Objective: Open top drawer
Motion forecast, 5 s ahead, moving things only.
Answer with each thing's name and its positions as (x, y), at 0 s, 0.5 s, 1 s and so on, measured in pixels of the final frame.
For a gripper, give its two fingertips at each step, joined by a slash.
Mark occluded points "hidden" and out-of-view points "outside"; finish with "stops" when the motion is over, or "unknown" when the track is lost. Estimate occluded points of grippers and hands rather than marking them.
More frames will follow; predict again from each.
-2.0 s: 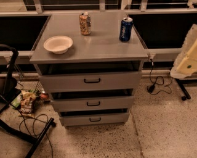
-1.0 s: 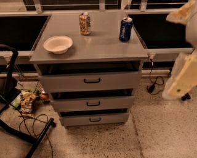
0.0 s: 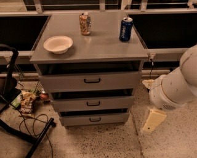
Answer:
grey top drawer with black handle: (91, 77) (91, 77) (91, 77) (91, 77) (91, 77) (91, 77) (91, 77) (91, 77) (91, 78) (91, 80) (91, 82)
white gripper with yellow fingers: (145, 133)/(143, 82) (143, 129)/(141, 81) (138, 120)/(135, 78) (133, 113)/(130, 75) (130, 108)/(127, 73) (127, 103)/(124, 71) (125, 98)/(123, 69) (124, 96)/(123, 70) (125, 92)/(124, 74) (126, 87)/(125, 80) (127, 87)/(127, 83)

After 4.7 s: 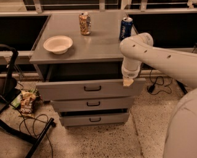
grey top drawer with black handle: (91, 81) (91, 82) (91, 83) (91, 85) (91, 86) (91, 88) (91, 90) (91, 92) (91, 93) (91, 94) (91, 95)
white gripper with yellow fingers: (126, 86)/(126, 82) (127, 88)/(127, 84) (128, 90)/(128, 86) (129, 92)/(129, 88) (131, 96)/(130, 92) (132, 99)/(131, 95) (134, 104)/(133, 99) (135, 107)/(134, 103) (135, 109)/(135, 104) (136, 111)/(135, 106) (137, 113)/(136, 108)

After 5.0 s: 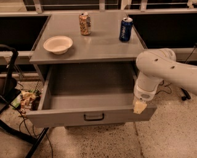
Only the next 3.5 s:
grey top drawer with black handle: (91, 95) (92, 97) (92, 98) stops
white gripper with yellow fingers: (137, 113)/(136, 108) (139, 117)/(138, 112) (140, 120)/(139, 115) (141, 123)/(140, 118) (141, 123)/(140, 118) (143, 128)/(140, 112) (146, 132)/(140, 100) (153, 131)/(144, 88)

